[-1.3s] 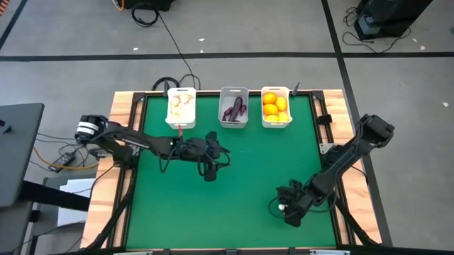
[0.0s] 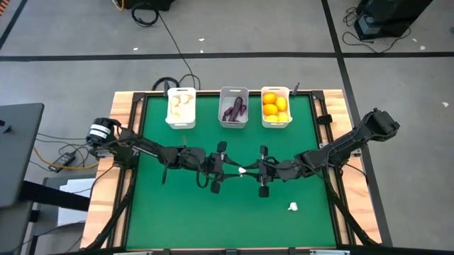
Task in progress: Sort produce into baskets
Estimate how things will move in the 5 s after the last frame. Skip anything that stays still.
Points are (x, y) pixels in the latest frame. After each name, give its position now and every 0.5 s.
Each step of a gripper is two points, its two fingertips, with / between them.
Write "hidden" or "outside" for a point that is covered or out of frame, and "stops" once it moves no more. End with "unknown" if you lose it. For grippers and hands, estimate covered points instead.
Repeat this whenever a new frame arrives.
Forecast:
white garlic bulb: (242, 171) hidden hidden hidden hidden hidden hidden hidden hidden (182, 113) (182, 113)
white garlic bulb: (293, 207) (293, 207) (293, 207) (293, 207) (293, 207) (293, 207) (293, 207) hidden hidden (255, 176) (248, 169)
robot's left gripper: (242, 166)/(241, 175) (242, 168)/(241, 173) (226, 137)/(226, 139) (190, 103)/(192, 105) (179, 99)/(184, 103) (192, 104)/(197, 109) (203, 118)/(208, 124) (208, 124)/(211, 130) (211, 125)/(215, 131) (237, 149)/(237, 157) (245, 159)/(242, 170)
robot's right gripper: (242, 172)/(242, 169) (241, 173)/(242, 167) (253, 171)/(256, 161) (263, 181)/(265, 172) (267, 189)/(269, 179) (296, 194)/(299, 185) (301, 213)/(302, 204) (291, 210)/(293, 202) (284, 205)/(284, 203) (253, 177)/(253, 174) (248, 169)/(248, 166)

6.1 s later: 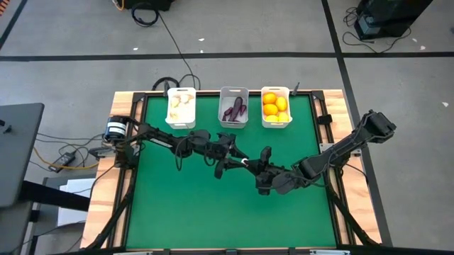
white garlic bulb: (245, 162) (241, 151) (237, 140) hidden hidden (185, 110) stops
robot's left gripper: (249, 160)/(246, 168) (248, 161)/(246, 166) (241, 139)/(241, 143) (200, 100)/(203, 103) (181, 97)/(189, 102) (192, 101)/(198, 108) (192, 131)/(194, 137) (180, 132)/(181, 138) (182, 138)/(183, 144) (183, 140)/(183, 146) (181, 142)/(181, 148)
robot's right gripper: (245, 164)/(245, 161) (245, 162)/(245, 159) (256, 150)/(261, 143) (256, 154)/(261, 146) (255, 154)/(260, 145) (257, 150)/(260, 144) (261, 150)/(261, 150) (274, 143)/(274, 143) (276, 145)/(276, 145) stops

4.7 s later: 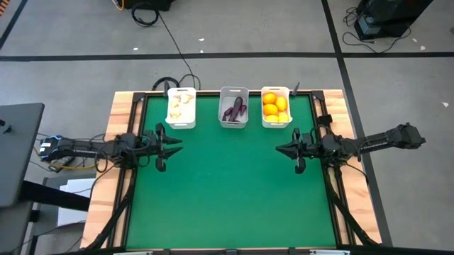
robot's right gripper: (276, 148)/(276, 148) (278, 146)/(278, 146) (284, 144)/(284, 144) stops

